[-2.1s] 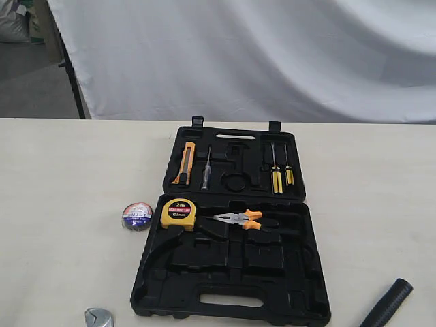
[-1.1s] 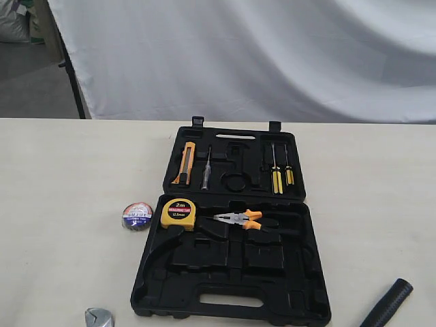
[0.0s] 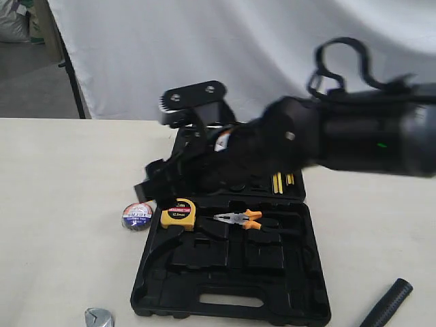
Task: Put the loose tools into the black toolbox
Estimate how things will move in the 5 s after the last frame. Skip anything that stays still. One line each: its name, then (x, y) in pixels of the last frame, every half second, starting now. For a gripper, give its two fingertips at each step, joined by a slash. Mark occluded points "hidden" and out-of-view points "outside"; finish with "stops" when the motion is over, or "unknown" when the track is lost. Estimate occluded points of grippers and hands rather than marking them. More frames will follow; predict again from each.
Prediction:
roll of electrical tape: (137, 216) (137, 216) (144, 186) (157, 136) (205, 111) (228, 153) (242, 179) stops
robot's right gripper: (145, 193)/(190, 174) (112, 216)/(141, 185) (123, 236)/(144, 204) (118, 202)/(139, 178) (213, 138)/(238, 122) (239, 180)/(262, 166) (227, 180)/(250, 170) (221, 179)/(244, 169) (221, 179)/(245, 171) (222, 179)/(245, 171) (214, 184)/(255, 171)

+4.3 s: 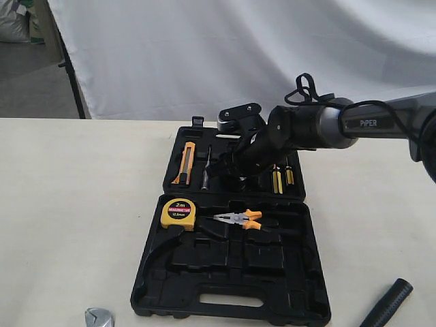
robot's right gripper: (221, 179)/(245, 171) (219, 184)/(250, 174) (224, 163)/(251, 153) (238, 179)/(239, 178) (235, 171)/(236, 171) (236, 157)/(236, 157) (236, 180)/(236, 180) (236, 170)/(237, 170) (262, 170)/(262, 170) (159, 293)/(172, 282) outside

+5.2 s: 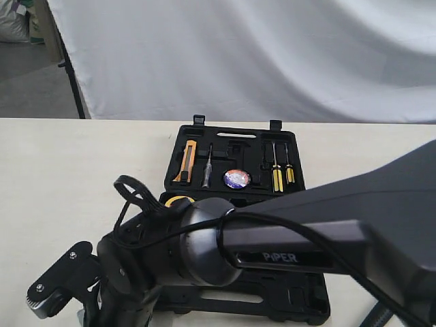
adjustable wrench with black handle: (95, 322) hidden (155, 312) (134, 323) (134, 323) (134, 323) (134, 323) hidden hidden hidden hidden
robot's right gripper: outside outside outside/(102, 322) (170, 232)/(170, 232) (110, 306)/(124, 283) outside outside/(123, 304) outside/(108, 326) outside/(90, 326) (105, 326)/(105, 326) (84, 326)/(107, 297)

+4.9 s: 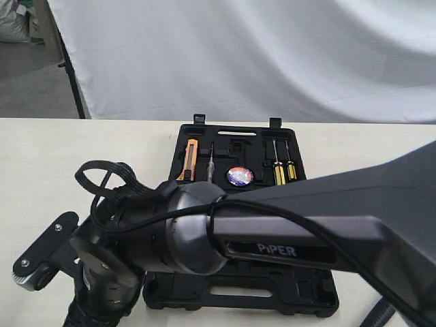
adjustable wrench with black handle: hidden hidden hidden hidden (232, 222) (249, 228) (251, 229) (246, 233) (244, 238) (245, 236) (252, 239)
robot's right gripper: (91, 325)/(111, 297) outside/(117, 299) outside outside/(111, 316) (213, 222)/(219, 208) (230, 233)/(234, 219) (231, 235)/(235, 221) (224, 236)/(228, 223) (223, 242)/(227, 229) (226, 241)/(230, 227) (231, 250)/(235, 236)

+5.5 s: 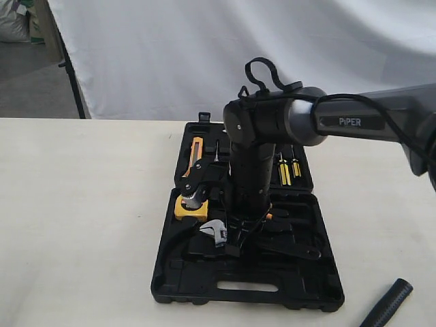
adjustable wrench with black handle: (259, 243) (260, 241) (261, 240) (262, 238) (262, 238) (262, 238) (262, 236) stops
robot's right gripper: (242, 247)/(246, 234) (246, 246)/(249, 233) (245, 243)/(249, 231) (241, 251)/(254, 221) (242, 224)/(258, 194) (241, 226)/(242, 226) (263, 255)/(263, 255) (278, 244)/(278, 244) (286, 227)/(286, 227) (292, 240)/(292, 240) (293, 196)/(293, 196)

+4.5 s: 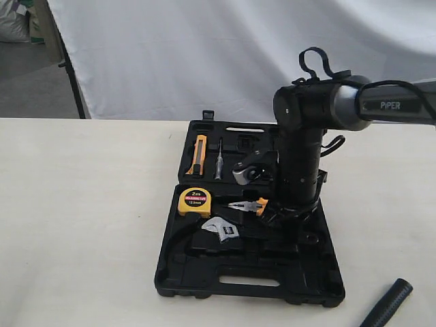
claw hammer with black grip: (386, 307) (386, 307) (386, 307) hidden hidden hidden hidden (273, 268) (264, 262) (254, 255) (248, 251)
robot's right gripper: (292, 240)/(292, 240) (293, 196)/(293, 196) (351, 281)/(351, 281) outside/(321, 319) outside outside outside (219, 252)/(221, 239) (201, 254)/(203, 243) (201, 258)/(202, 247) (201, 261)/(202, 250)

